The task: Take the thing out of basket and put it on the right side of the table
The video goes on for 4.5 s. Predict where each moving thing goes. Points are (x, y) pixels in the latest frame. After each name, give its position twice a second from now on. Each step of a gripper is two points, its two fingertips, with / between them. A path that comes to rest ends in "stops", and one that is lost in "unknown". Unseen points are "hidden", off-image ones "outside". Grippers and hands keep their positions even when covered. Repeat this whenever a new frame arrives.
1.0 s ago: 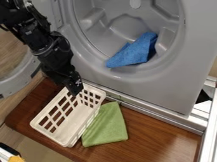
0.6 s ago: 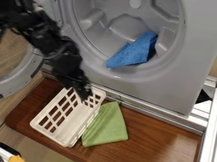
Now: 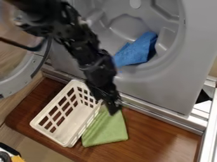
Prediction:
green cloth: (104, 125) (104, 125) (104, 125) (104, 125) (104, 125) (104, 126) (120, 133) (140, 140) (148, 142) (151, 143)
white plastic basket: (69, 113) (68, 113) (64, 111) (60, 109) (60, 109) (60, 109) (62, 110) stops
black robot gripper: (113, 114)/(97, 100) (129, 129)/(115, 113) (118, 131)/(104, 116) (107, 133)/(93, 118) (106, 138)/(93, 124) (108, 141)/(95, 126) (123, 150)/(112, 133) (148, 159)/(137, 139) (168, 161)/(157, 143) (171, 161)/(160, 144)

